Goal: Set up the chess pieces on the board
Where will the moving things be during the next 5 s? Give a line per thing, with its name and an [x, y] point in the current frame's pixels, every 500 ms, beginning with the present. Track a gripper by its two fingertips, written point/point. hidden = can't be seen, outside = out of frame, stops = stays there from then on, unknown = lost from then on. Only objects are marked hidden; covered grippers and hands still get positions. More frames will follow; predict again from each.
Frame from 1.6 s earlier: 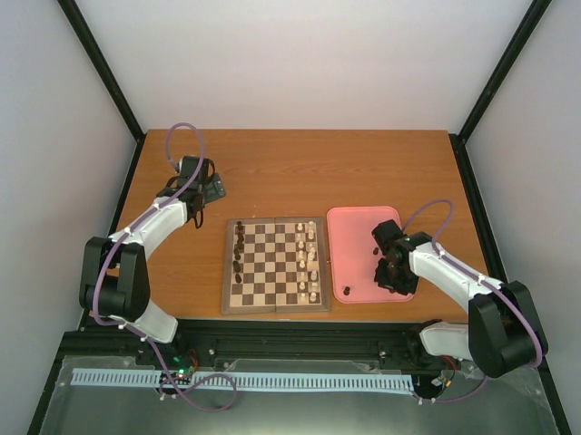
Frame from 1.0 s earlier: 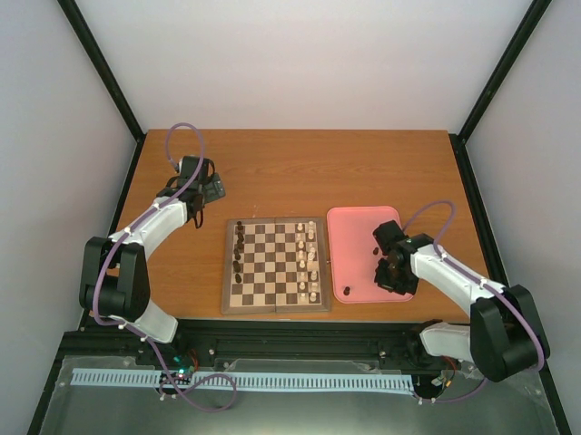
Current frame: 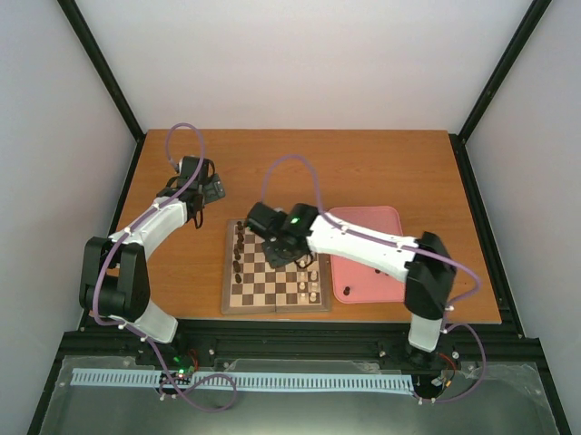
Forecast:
robot's right gripper: [281, 255]/[285, 254] [246, 281]/[249, 278] [237, 288]/[241, 285] [235, 291]/[239, 289] [235, 292]/[238, 289] [237, 290]/[240, 288] [235, 292]/[240, 287] [232, 291]/[240, 283] [237, 266]/[248, 257] [327, 261]/[342, 257] [348, 284]/[362, 282]

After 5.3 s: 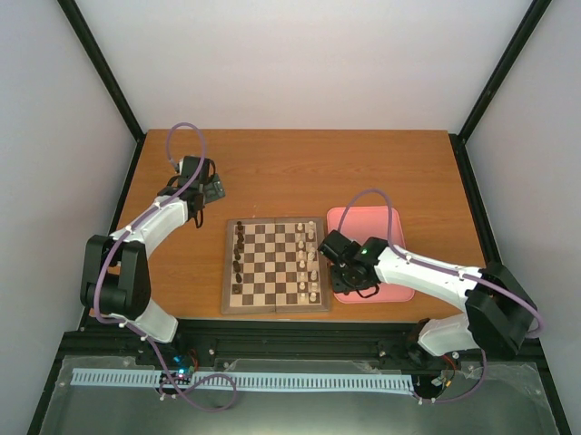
robot's right gripper: [339, 283]/[352, 281] [342, 286]/[355, 285] [347, 287]/[352, 286] [343, 271]/[347, 270] [278, 256]/[281, 254] [243, 293]/[246, 290] [232, 296]/[235, 294] [232, 299]/[234, 297] [234, 299]/[236, 297] [232, 300]/[235, 297] [228, 304]/[238, 293]

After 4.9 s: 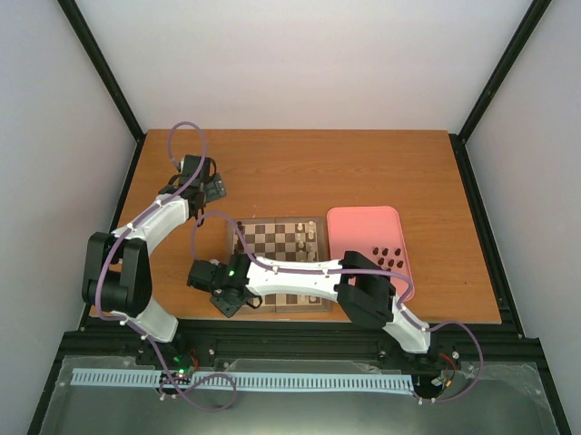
robot's right gripper: [228, 305]/[238, 293] [237, 290]/[255, 272] [286, 259]/[319, 242] [357, 235]/[376, 234] [367, 243]/[380, 244] [373, 248]/[382, 249] [376, 247]/[378, 247] [312, 207]/[315, 206] [261, 221]/[264, 220] [249, 220]/[251, 219] [249, 226]/[251, 225]

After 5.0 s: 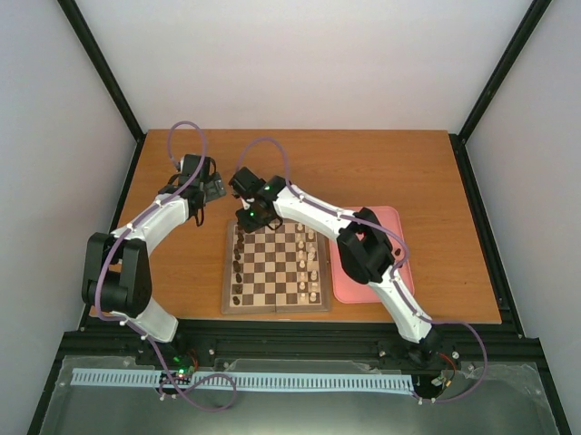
robot's right gripper: [249, 226]/[251, 225] [247, 228]/[249, 227] [243, 230]/[255, 224] [252, 212]/[265, 205] [341, 224]/[358, 221] [381, 248]/[395, 248] [384, 247]/[395, 247] [387, 248]/[395, 248] [388, 248]/[390, 248] [322, 214]/[325, 214] [259, 234]/[261, 233]

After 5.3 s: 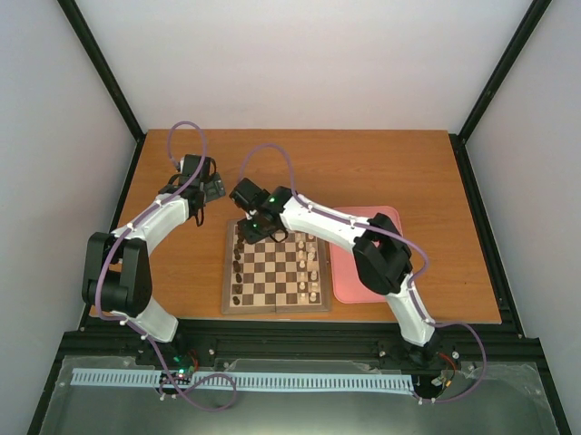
robot's right gripper: [253, 235]/[255, 234] [250, 240]/[252, 239] [246, 235]/[248, 234] [248, 236]/[250, 234] [245, 236]/[254, 232] [250, 228]/[259, 223] [314, 221]/[326, 217] [375, 255]/[388, 255] [377, 257]/[389, 258] [381, 256]/[384, 256] [375, 237]/[377, 237]

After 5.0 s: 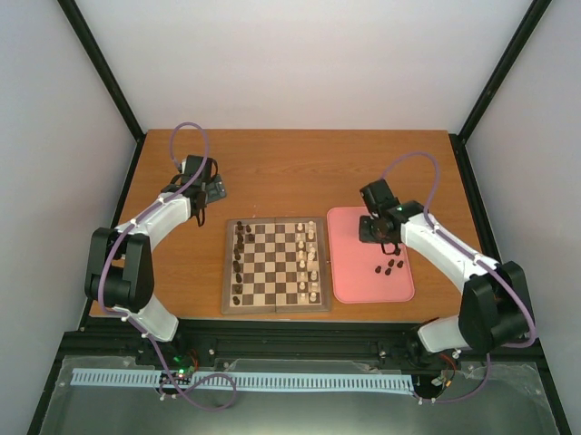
robot's right gripper: [372, 233]/[374, 233] [281, 223]/[283, 222] [254, 237]/[257, 236] [246, 243]/[249, 242] [246, 246]/[248, 245] [245, 247]/[248, 245] [244, 246]/[250, 243] [247, 239]/[255, 234] [296, 230]/[309, 225] [364, 258]/[378, 257] [374, 267]/[387, 267]

